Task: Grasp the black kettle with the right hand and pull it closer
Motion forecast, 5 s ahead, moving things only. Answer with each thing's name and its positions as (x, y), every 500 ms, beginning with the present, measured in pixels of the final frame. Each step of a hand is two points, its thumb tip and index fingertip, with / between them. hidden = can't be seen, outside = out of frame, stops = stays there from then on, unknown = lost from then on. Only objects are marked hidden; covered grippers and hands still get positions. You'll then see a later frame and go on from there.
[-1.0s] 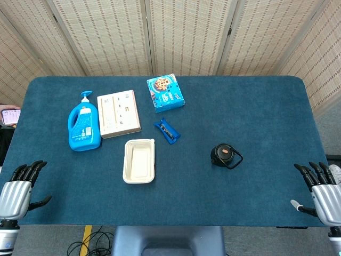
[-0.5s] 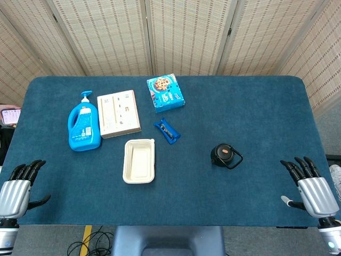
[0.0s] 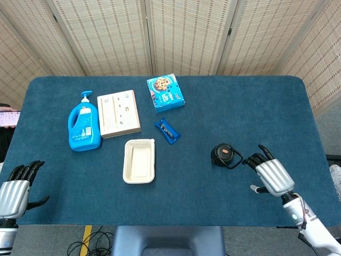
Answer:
black kettle: (225, 156) (225, 156) (225, 156) (225, 156) (225, 156) (225, 156) (226, 157) (227, 158) (228, 160) (232, 169) (233, 174)
right robot hand: (251, 186)/(242, 163) (241, 181)/(231, 165) (238, 180)/(229, 165) (236, 180)/(228, 165) (237, 181)/(229, 166) (238, 183)/(229, 167) (237, 183)/(230, 169) (234, 182)/(230, 169) (232, 179)/(230, 167) (233, 178)/(231, 168) (233, 180)/(234, 170)

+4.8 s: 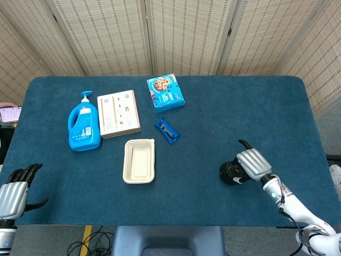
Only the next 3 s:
black kettle: (233, 172) (234, 177) (236, 179) (237, 180) (236, 177) (236, 173) (239, 170)
left robot hand: (48, 199)/(43, 164) (50, 199)/(45, 164) (55, 197)/(46, 164) (60, 196)/(47, 163) stops
right robot hand: (234, 179)/(233, 169) (232, 182)/(235, 171) (231, 182)/(237, 173) (231, 180)/(238, 174) (231, 172)/(237, 172) (231, 169)/(236, 168) (232, 166)/(236, 165)

